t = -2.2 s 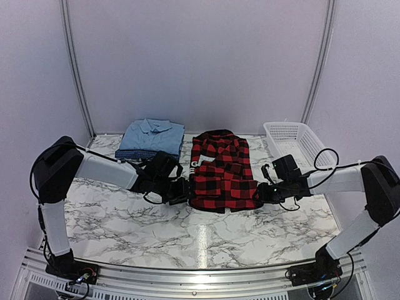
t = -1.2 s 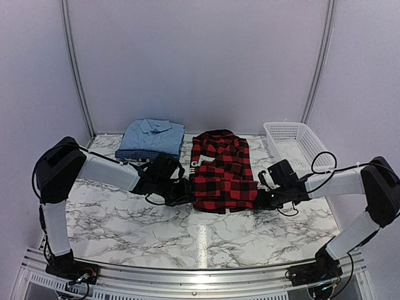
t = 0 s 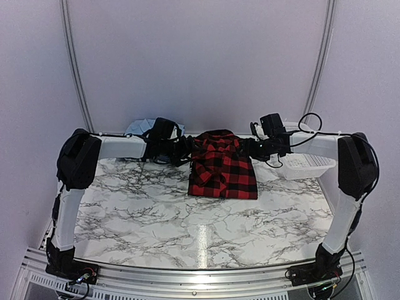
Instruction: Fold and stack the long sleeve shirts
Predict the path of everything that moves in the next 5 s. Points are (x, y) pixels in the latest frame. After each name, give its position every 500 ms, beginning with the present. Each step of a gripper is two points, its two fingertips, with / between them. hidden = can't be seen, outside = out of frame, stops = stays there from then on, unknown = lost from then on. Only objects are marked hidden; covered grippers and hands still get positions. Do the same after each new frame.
red and black plaid shirt: (222, 166) (222, 166) (222, 166) (221, 172) (221, 178) (220, 188) (220, 192) stops
robot's left gripper: (191, 159)/(202, 149) (178, 182)/(185, 177) (184, 192)/(191, 188) (191, 193)/(195, 191) (193, 195)/(194, 195) (188, 223)/(189, 223) (176, 226)/(185, 225) (182, 203)/(190, 202) (194, 187)/(197, 186) (195, 179)/(197, 177) (188, 180)/(191, 178)
robot's right gripper: (238, 152)/(250, 155) (241, 176)/(247, 176) (254, 194)/(261, 195) (251, 196)/(258, 197) (254, 199)/(254, 199) (257, 223)/(257, 223) (257, 215)/(269, 216) (247, 203)/(258, 203) (233, 206)/(244, 203) (212, 206)/(222, 200) (204, 202)/(216, 194)

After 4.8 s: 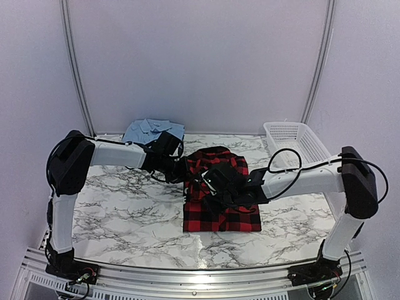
robot's left gripper: (190, 179)/(193, 177) (182, 184)/(185, 182) (187, 186)/(191, 184) (189, 185)/(193, 183) (190, 185)/(190, 185) stops
robot's right gripper: (205, 204)/(217, 197) (214, 188)/(226, 183) (219, 181)/(231, 178) (213, 179)/(225, 176) (212, 184)/(224, 181) (209, 191)/(220, 188) (206, 179)/(217, 177) (214, 184)/(221, 184) (211, 183)/(218, 183) stops

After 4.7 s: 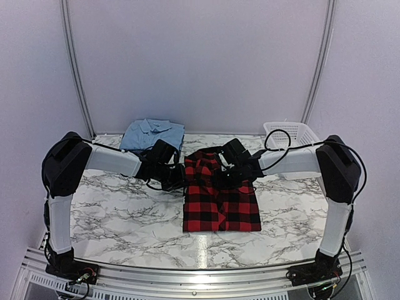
robot's left gripper: (188, 184)/(188, 184) (188, 184)/(188, 184) (188, 184)/(188, 184) (182, 185)/(189, 181) (175, 188)/(185, 184) (168, 213)/(178, 209) (165, 226)/(174, 221) (171, 228)/(179, 223) (177, 229)/(183, 225) (180, 229)/(185, 225) (185, 228)/(185, 228)
robot's right gripper: (213, 185)/(218, 185) (216, 185)/(216, 185) (221, 184)/(221, 184) (222, 184)/(230, 183) (234, 188)/(236, 188) (226, 190)/(232, 190) (248, 200)/(257, 200) (254, 215)/(262, 215) (255, 224)/(261, 224) (252, 224)/(257, 224) (254, 224)/(254, 224)

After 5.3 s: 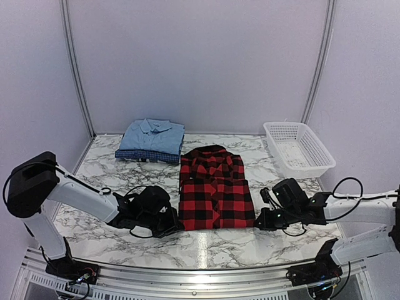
red and black plaid shirt: (214, 191) (212, 198) (210, 180) (210, 182) (222, 207) (218, 199) (217, 198) (216, 196) (216, 196) (216, 196) (221, 197)
robot's left gripper: (183, 228)/(183, 228) (178, 232)/(178, 232) (179, 159)/(179, 159) (186, 167)/(186, 167) (185, 193)/(185, 193) (188, 170)/(188, 170) (177, 162)/(189, 156) (185, 186)/(187, 185) (192, 204)/(194, 204) (182, 191)/(187, 190) (174, 196)/(183, 193)
robot's right gripper: (254, 224)/(254, 224) (257, 230)/(257, 230) (248, 163)/(248, 163) (236, 168)/(236, 168) (246, 177)/(246, 177) (251, 171)/(251, 171) (246, 170)/(255, 171) (226, 181)/(233, 181) (243, 203)/(250, 203) (217, 181)/(224, 181) (218, 198)/(225, 197)

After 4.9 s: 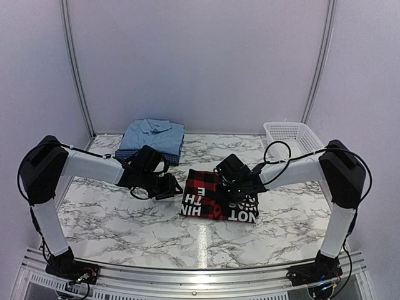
red and black plaid shirt: (221, 196) (222, 198) (222, 198) (222, 198) (222, 198) (196, 196) (153, 187) (160, 173) (194, 189) stops
robot's left gripper: (174, 195)/(182, 192) (174, 200)/(186, 194) (182, 198)/(191, 194) (191, 197)/(197, 195) (195, 197)/(196, 197) (167, 199)/(168, 199) (123, 172)/(123, 172) (191, 171)/(192, 171) (219, 184)/(236, 181) (157, 175)/(173, 172) (163, 186)/(178, 183)
robot's right gripper: (218, 198)/(225, 197) (219, 197)/(227, 195) (220, 188)/(228, 186) (235, 189)/(244, 187) (249, 202)/(257, 201) (229, 201)/(238, 200) (210, 202)/(218, 201) (216, 195)/(225, 193) (241, 192)/(251, 191) (216, 193)/(227, 193) (215, 192)/(225, 192)

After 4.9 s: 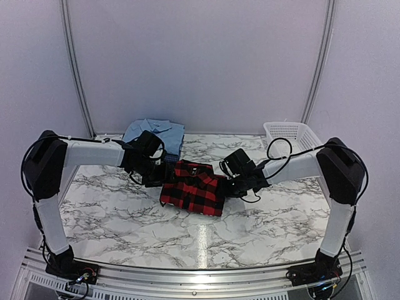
red and black plaid shirt: (194, 189) (193, 187) (186, 182) (193, 193) (196, 197) (196, 198) (196, 199) (197, 199) stops
robot's left gripper: (162, 184)/(177, 181) (165, 187)/(176, 185) (166, 179)/(168, 179) (164, 182)/(182, 181) (152, 191)/(166, 189) (157, 198)/(164, 196) (155, 202)/(161, 200) (163, 207)/(167, 206) (161, 205)/(167, 203) (150, 192)/(159, 189) (148, 186)/(158, 182)
robot's right gripper: (215, 193)/(226, 193) (217, 191)/(219, 191) (208, 184)/(208, 184) (235, 198)/(242, 197) (228, 193)/(235, 191) (223, 214)/(225, 214) (225, 214)/(227, 214) (226, 211)/(230, 211) (215, 196)/(223, 194) (194, 193)/(206, 190) (197, 190)/(210, 187)

